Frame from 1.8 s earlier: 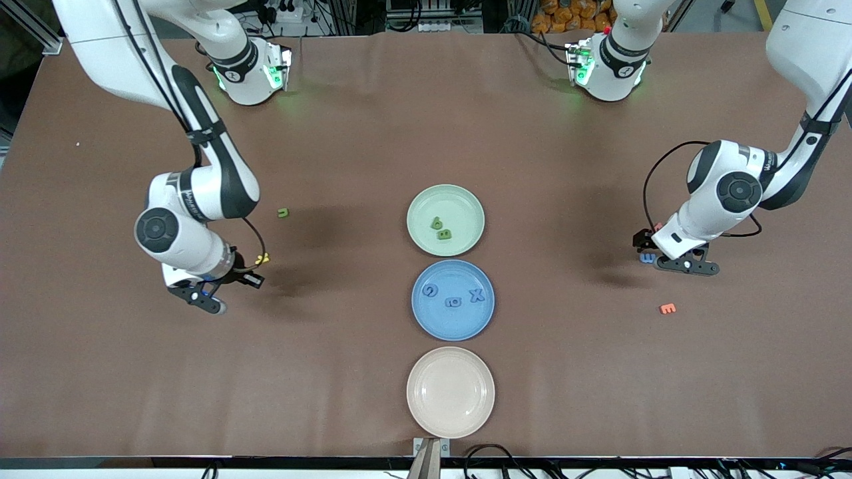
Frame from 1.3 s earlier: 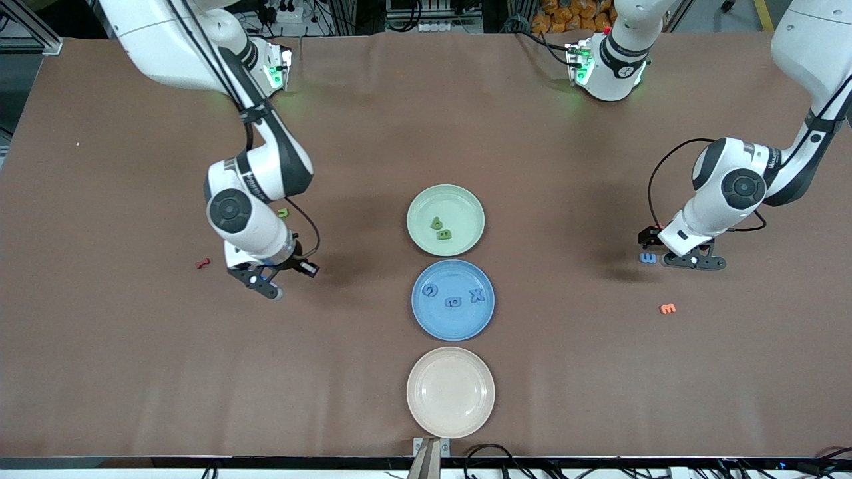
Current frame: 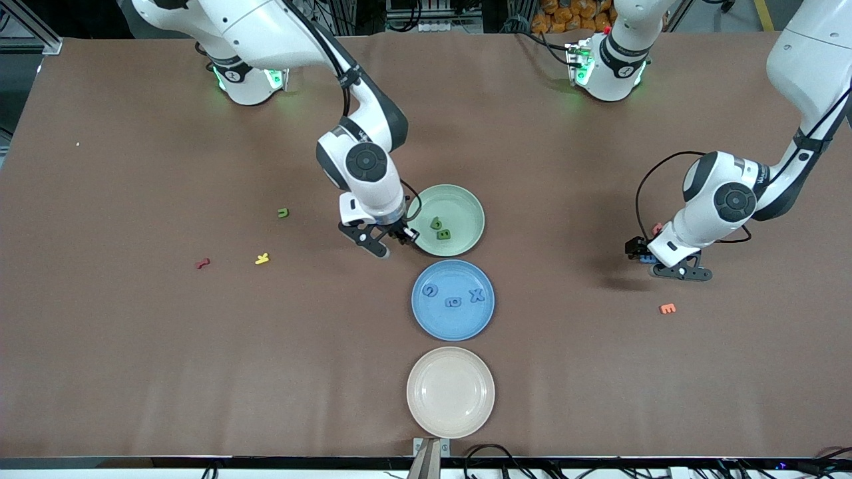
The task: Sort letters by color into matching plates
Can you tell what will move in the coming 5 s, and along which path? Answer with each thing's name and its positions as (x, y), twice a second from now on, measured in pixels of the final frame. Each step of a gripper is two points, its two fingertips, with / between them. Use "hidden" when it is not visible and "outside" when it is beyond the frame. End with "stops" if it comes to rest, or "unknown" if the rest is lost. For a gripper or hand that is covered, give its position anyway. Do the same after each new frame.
green zigzag letter: (378, 234) (416, 228) (435, 225) stops
blue letter E: (647, 258) (647, 258) (643, 261) (636, 266) (626, 271) (575, 273) (518, 271) (481, 269) (466, 280) stops
robot's left gripper: (632, 257)/(667, 260) (633, 258)/(663, 260) (640, 260)/(655, 261) (637, 264)/(652, 265) (620, 272)/(635, 272) (564, 275)/(579, 272) (504, 273)/(517, 268) (467, 267)/(480, 262) (462, 282)/(487, 268) (471, 284)/(501, 269) (519, 287)/(557, 276)
robot's right gripper: (393, 234)/(403, 240) (421, 223)/(430, 230) (434, 220)/(443, 227) (430, 217)/(451, 235) (403, 219)/(429, 238) (346, 209)/(377, 223) (301, 203)/(336, 208) (256, 212)/(291, 208) (248, 221)/(281, 215) (255, 225)/(285, 219) (262, 220)/(290, 214)

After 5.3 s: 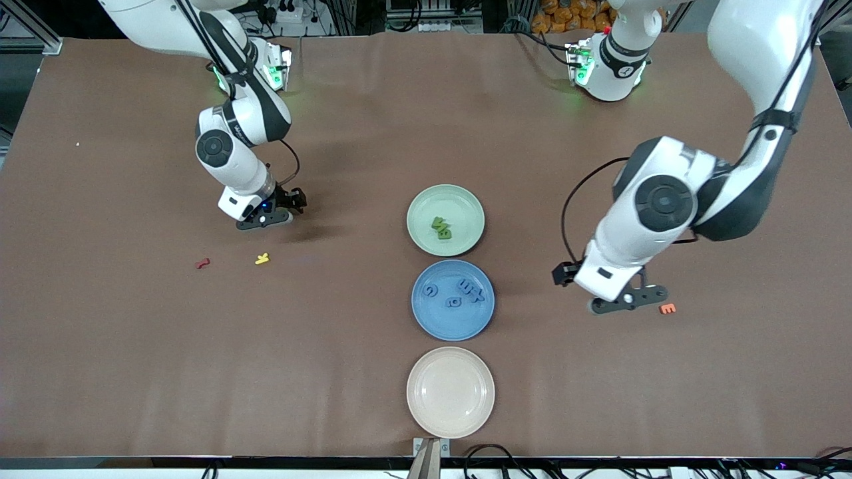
robot's left gripper: (564, 282)/(606, 274) (613, 275)/(657, 269) (638, 257)/(684, 254) (697, 221)/(749, 215) (727, 183)/(785, 182) (728, 178)/(782, 177) (735, 165)/(792, 164) (736, 165)/(793, 164) (727, 164)/(784, 164) stops
robot's right gripper: (274, 216)/(300, 210) (276, 215)/(300, 210) (276, 215)/(299, 210) (276, 215)/(297, 211) (277, 215)/(294, 211) (279, 215)/(288, 213) (286, 220)/(295, 219) (326, 213)/(336, 214) (389, 208)/(399, 210) (424, 214)/(432, 218) (435, 211)/(444, 215)

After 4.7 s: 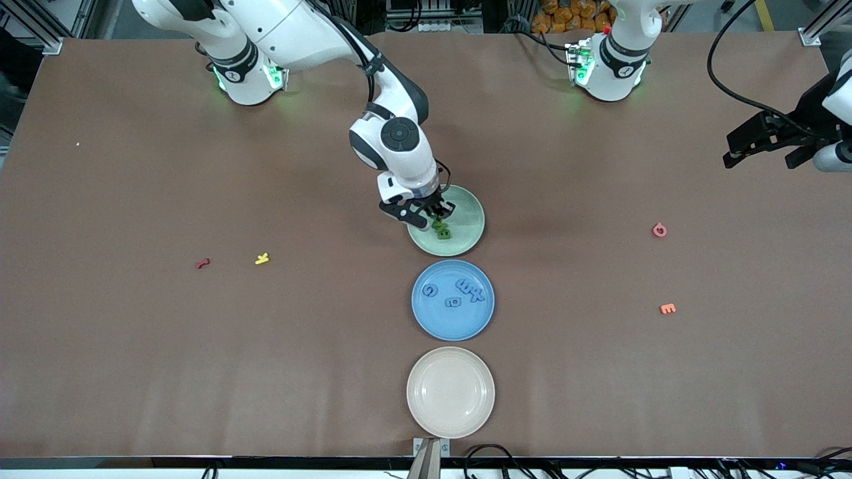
robot's right gripper: (431, 213)/(440, 217) (435, 211)/(444, 215) (428, 211)/(451, 223) (393, 208)/(417, 219) (336, 193)/(370, 203) (258, 163)/(302, 170) (170, 173)/(219, 172) (104, 175)/(157, 165) (78, 182)/(134, 169) (81, 179)/(138, 171) (73, 181)/(129, 175)

